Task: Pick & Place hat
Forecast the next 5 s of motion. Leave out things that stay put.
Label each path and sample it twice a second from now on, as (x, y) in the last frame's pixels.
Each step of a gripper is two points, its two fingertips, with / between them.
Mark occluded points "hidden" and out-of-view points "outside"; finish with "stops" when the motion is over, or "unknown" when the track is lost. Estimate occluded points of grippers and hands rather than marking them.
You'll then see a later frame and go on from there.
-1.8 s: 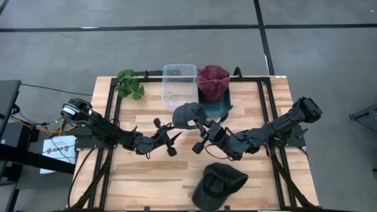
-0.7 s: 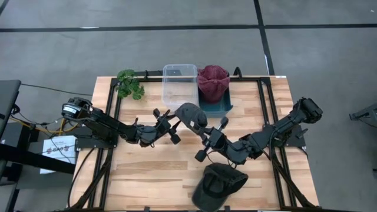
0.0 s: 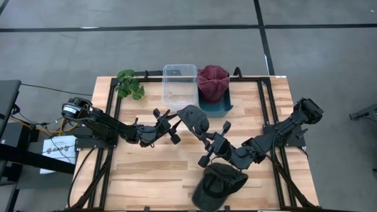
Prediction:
gray baseball cap: (193, 120) (196, 123) (196, 126) (194, 128) (193, 131) (192, 133) (190, 132) (188, 130) (186, 128) (184, 128) (183, 129)
robot's left gripper: (179, 114)/(183, 119) (179, 114)/(183, 119) (183, 119)/(185, 124) (186, 126)/(188, 130) (187, 134)/(188, 135) (186, 131)/(186, 132) (183, 130)/(183, 131) (178, 131)/(178, 131) (176, 130)/(177, 131) (172, 130)/(172, 130) (173, 131)/(173, 132)
robot's right gripper: (196, 131)/(196, 131) (197, 135)/(197, 135) (198, 134)/(198, 134) (197, 134)/(197, 134) (194, 141)/(195, 141) (198, 141)/(198, 140) (190, 147)/(193, 140) (197, 147)/(199, 137) (205, 137)/(208, 131) (198, 136)/(198, 135) (184, 137)/(184, 137)

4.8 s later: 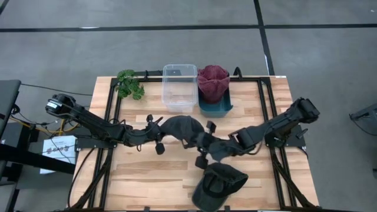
gray baseball cap: (183, 129) (183, 129) (183, 130) (183, 130) (183, 131) (184, 132) (185, 140) (184, 155) (182, 162) stops
robot's left gripper: (172, 130)/(172, 130) (173, 132)/(173, 133) (173, 133)/(173, 133) (173, 133)/(173, 133) (173, 132)/(173, 133) (173, 132)/(173, 133) (173, 135)/(173, 136) (172, 150)/(172, 151) (171, 154)/(171, 155) stops
robot's right gripper: (188, 141)/(188, 141) (182, 128)/(182, 128) (187, 126)/(187, 126) (181, 138)/(181, 138) (188, 138)/(188, 138) (183, 141)/(183, 141) (203, 141)/(203, 141) (209, 151)/(209, 151) (202, 147)/(203, 146) (190, 154)/(194, 147) (185, 154)/(191, 143)

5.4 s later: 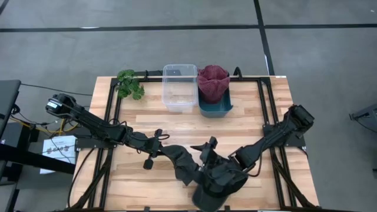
gray baseball cap: (181, 163) (181, 163) (182, 162) (184, 162) (185, 160) (191, 150) (200, 134) (187, 124) (173, 124) stops
robot's left gripper: (170, 154)/(170, 155) (170, 154)/(170, 155) (170, 154)/(170, 155) (171, 152)/(170, 153) (171, 149)/(170, 156) (171, 138)/(171, 146) (167, 134)/(167, 141) (170, 140)/(170, 146) (172, 140)/(172, 146) stops
robot's right gripper: (185, 158)/(190, 147) (183, 159)/(188, 148) (187, 155)/(190, 150) (188, 153)/(189, 152) (189, 152)/(189, 151) (193, 145)/(193, 144) (203, 129)/(203, 128) (187, 117)/(188, 116) (175, 116)/(176, 116) (172, 115)/(173, 115) (169, 115)/(170, 114)

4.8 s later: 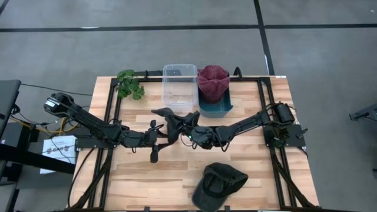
gray baseball cap: (170, 123) (171, 123) (171, 124) (169, 123) (171, 127) (174, 141) (173, 151) (171, 151) (152, 165) (146, 172) (146, 171)
robot's left gripper: (172, 138)/(173, 144) (171, 134)/(172, 140) (171, 134)/(171, 134) (171, 138)/(171, 138) (171, 139)/(171, 139) (164, 163)/(164, 163) (160, 165)/(160, 166) (158, 165)/(158, 165) (148, 158)/(148, 158) (141, 165)/(141, 165) (139, 169)/(139, 169)
robot's right gripper: (170, 115)/(170, 114) (169, 116)/(170, 115) (169, 119)/(170, 119) (166, 127)/(168, 125) (177, 138)/(181, 129) (188, 143)/(191, 133) (191, 141)/(193, 133) (191, 135)/(192, 128) (187, 135)/(187, 129) (179, 137)/(177, 132) (171, 127)/(168, 122)

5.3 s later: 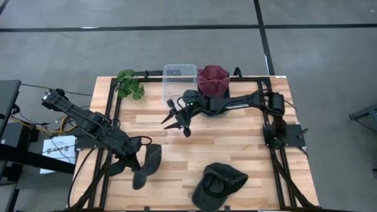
gray baseball cap: (147, 165) (143, 173) (144, 173) (143, 170) (143, 173) (144, 176) (144, 174) (144, 172) stops
robot's right gripper: (164, 129)/(161, 125) (157, 141)/(154, 137) (160, 145)/(156, 142) (160, 158)/(156, 155) (156, 147)/(153, 144) (161, 166)/(156, 164) (154, 149)/(150, 145) (157, 156)/(153, 153) (156, 152)/(152, 149) (158, 147)/(154, 144) (154, 145)/(150, 142)

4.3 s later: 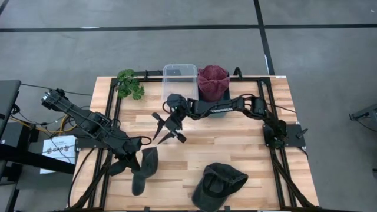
gray baseball cap: (145, 169) (145, 169) (145, 170) (145, 170) (144, 176) (143, 175) (144, 174) (146, 171) (153, 166) (164, 161) (170, 155)
robot's left gripper: (139, 169)/(139, 169) (139, 169)/(139, 169) (139, 169)/(139, 169) (139, 169)/(139, 169) (139, 169)/(139, 169) (139, 169)/(139, 169) (141, 168)/(141, 170) (147, 164)/(145, 169) (151, 158)/(149, 163) (152, 157)/(150, 162) (159, 150)/(157, 156)
robot's right gripper: (158, 145)/(154, 141) (151, 144)/(147, 140) (156, 148)/(152, 146) (156, 155)/(151, 152) (158, 166)/(153, 164) (153, 162)/(152, 162) (153, 164)/(153, 164) (154, 157)/(154, 157) (161, 158)/(161, 158) (169, 152)/(169, 151) (175, 148)/(175, 147)

